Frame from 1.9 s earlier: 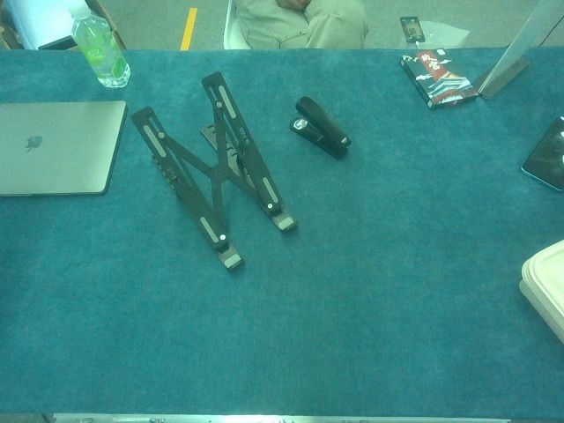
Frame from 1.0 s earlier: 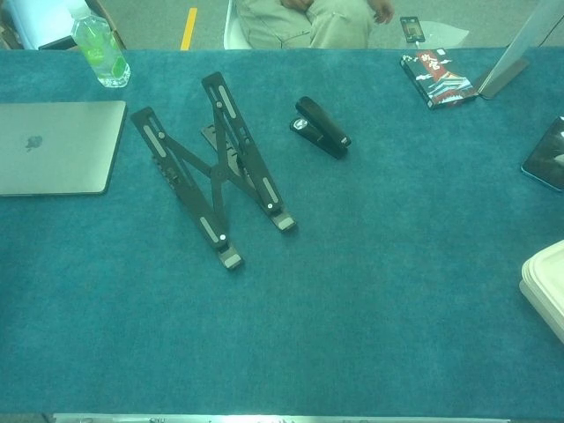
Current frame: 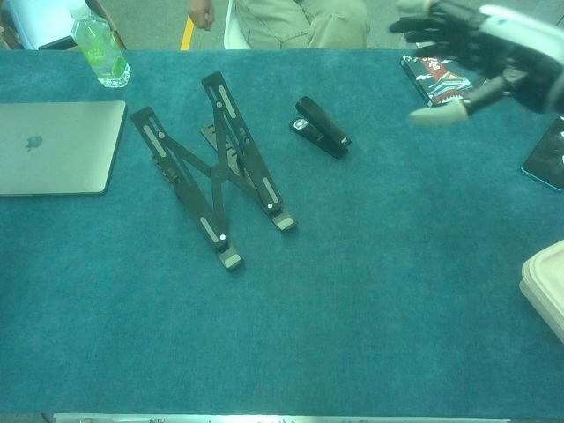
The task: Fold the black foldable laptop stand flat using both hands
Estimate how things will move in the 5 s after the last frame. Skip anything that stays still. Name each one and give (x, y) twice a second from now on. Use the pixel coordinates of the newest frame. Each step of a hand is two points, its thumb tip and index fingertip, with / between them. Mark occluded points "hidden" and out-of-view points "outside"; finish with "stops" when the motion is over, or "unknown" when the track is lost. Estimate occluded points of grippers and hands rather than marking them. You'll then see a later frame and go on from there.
black foldable laptop stand: (214, 171) (214, 171) (214, 171) (212, 171) (211, 171) (210, 171) (206, 173) (213, 182) (221, 194) (223, 207) (224, 214)
left robot hand: outside outside outside outside outside outside outside outside (0, 163)/(13, 94) (30, 170)/(57, 106) (95, 182)/(136, 131)
right robot hand: (411, 116)/(396, 5) (325, 115)/(311, 32) (257, 116)/(245, 51) (228, 118)/(217, 53) (227, 114)/(219, 51) (225, 124)/(220, 61) (219, 151)/(208, 82) (255, 166)/(225, 88) (288, 189)/(239, 100) (311, 226)/(247, 122) (316, 244)/(248, 134)

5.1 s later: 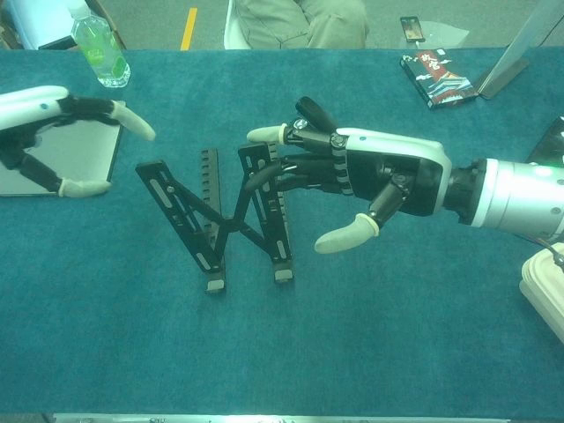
black foldable laptop stand: (224, 215) (223, 216) (221, 217) (223, 219) (225, 219) (225, 219) (226, 220) (224, 219) (221, 223) (218, 226) (215, 226)
left robot hand: (109, 185)/(153, 137) (153, 182)/(201, 152) (186, 189)/(227, 172) (198, 189)/(237, 184) (193, 139)/(233, 175) (178, 104)/(229, 163) (179, 117)/(231, 179) (182, 142)/(231, 203) (179, 150)/(231, 211) (176, 152)/(228, 215) (174, 155)/(226, 217)
right robot hand: (316, 247)/(248, 136) (309, 252)/(240, 143) (304, 255)/(236, 148) (310, 251)/(242, 146) (315, 248)/(247, 144) (317, 248)/(249, 143) (319, 250)/(251, 145) (322, 249)/(254, 143) (327, 251)/(258, 144) (328, 251)/(262, 145) (307, 237)/(253, 143)

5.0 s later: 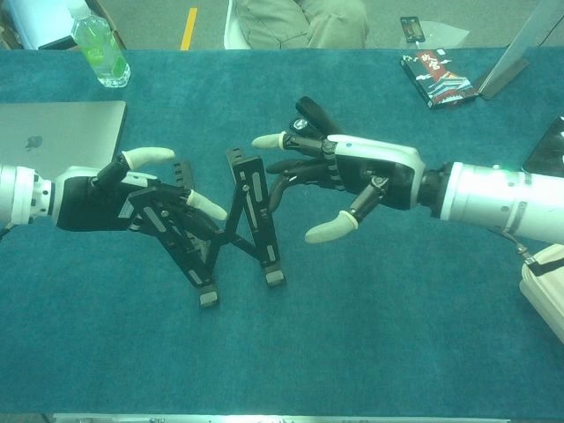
black foldable laptop stand: (215, 226) (216, 227) (216, 234) (219, 239) (219, 239) (219, 239) (220, 240) stops
left robot hand: (174, 155)/(226, 217) (175, 156)/(227, 218) (179, 164)/(228, 226) (181, 167)/(229, 231) (181, 167)/(227, 229) (182, 165)/(226, 225) (183, 161)/(226, 221) (187, 135)/(233, 195) (174, 96)/(227, 157) (154, 64)/(215, 125) (124, 23)/(193, 85)
right robot hand: (307, 237)/(253, 143) (306, 246)/(255, 159) (304, 237)/(248, 145) (283, 234)/(229, 145) (291, 257)/(238, 174) (297, 281)/(239, 196) (306, 289)/(246, 201) (320, 251)/(260, 155) (356, 261)/(272, 150) (404, 294)/(287, 169) (398, 332)/(277, 212)

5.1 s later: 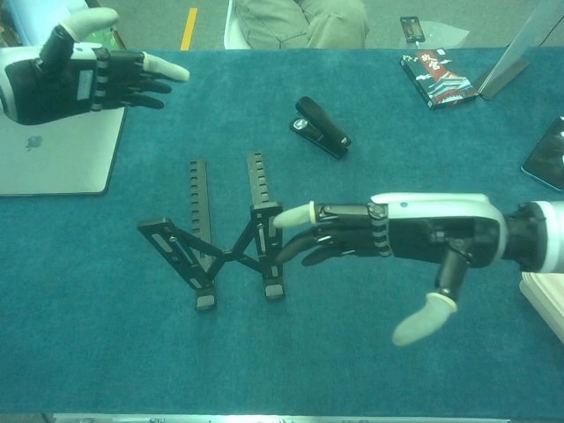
black foldable laptop stand: (224, 239) (225, 228) (232, 227) stops
left robot hand: (117, 15)/(188, 77) (85, 2)/(162, 62) (85, 19)/(155, 68) (102, 133)/(146, 88) (97, 175)/(146, 111) (111, 193)/(164, 131) (132, 207)/(182, 146) (148, 217)/(196, 156) (160, 220)/(206, 160) (176, 225)/(219, 165) (184, 224)/(226, 165)
right robot hand: (395, 339)/(274, 222) (339, 295)/(259, 199) (337, 278)/(263, 180) (347, 277)/(272, 176) (351, 269)/(278, 177) (340, 248)/(267, 166) (321, 241)/(248, 168) (308, 244)/(236, 179) (309, 238)/(241, 177) (300, 236)/(232, 175) (291, 236)/(225, 175)

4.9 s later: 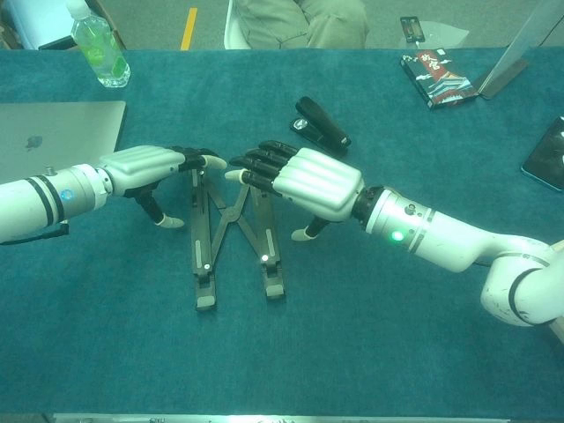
black foldable laptop stand: (234, 226) (234, 226) (233, 226) (230, 226) (227, 226) (226, 226) (226, 227) (226, 227) (226, 229) (224, 234) (223, 236)
left robot hand: (183, 224)/(226, 165) (186, 226)/(229, 167) (183, 226)/(226, 167) (184, 224)/(225, 167) (182, 219)/(221, 166) (173, 216)/(214, 163) (177, 218)/(218, 165) (184, 220)/(222, 165) (189, 221)/(225, 166) (192, 224)/(227, 168) (186, 221)/(224, 166)
right robot hand: (293, 236)/(226, 175) (286, 236)/(220, 175) (280, 237)/(213, 177) (275, 237)/(209, 176) (272, 237)/(205, 175) (270, 235)/(204, 175) (269, 235)/(203, 173) (267, 234)/(202, 171) (264, 231)/(199, 167) (258, 228)/(196, 162) (256, 221)/(197, 154)

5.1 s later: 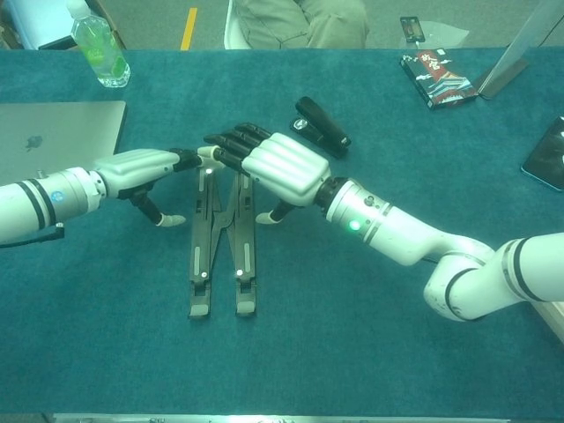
left robot hand: (184, 219)/(223, 165) (150, 207)/(203, 154) (127, 188)/(172, 130) (99, 160)/(130, 91) (79, 149)/(105, 77) (70, 147)/(94, 77) (67, 149)/(89, 80) (68, 154)/(91, 84) (70, 156)/(94, 86) (69, 156)/(92, 87) (66, 156)/(88, 87)
right robot hand: (256, 219)/(197, 152) (273, 197)/(219, 113) (291, 200)/(230, 112) (269, 229)/(191, 168) (242, 242)/(159, 206) (238, 246)/(156, 221) (244, 248)/(166, 228) (250, 248)/(173, 230) (257, 250)/(177, 231) (257, 253)/(177, 234) (253, 255)/(175, 236)

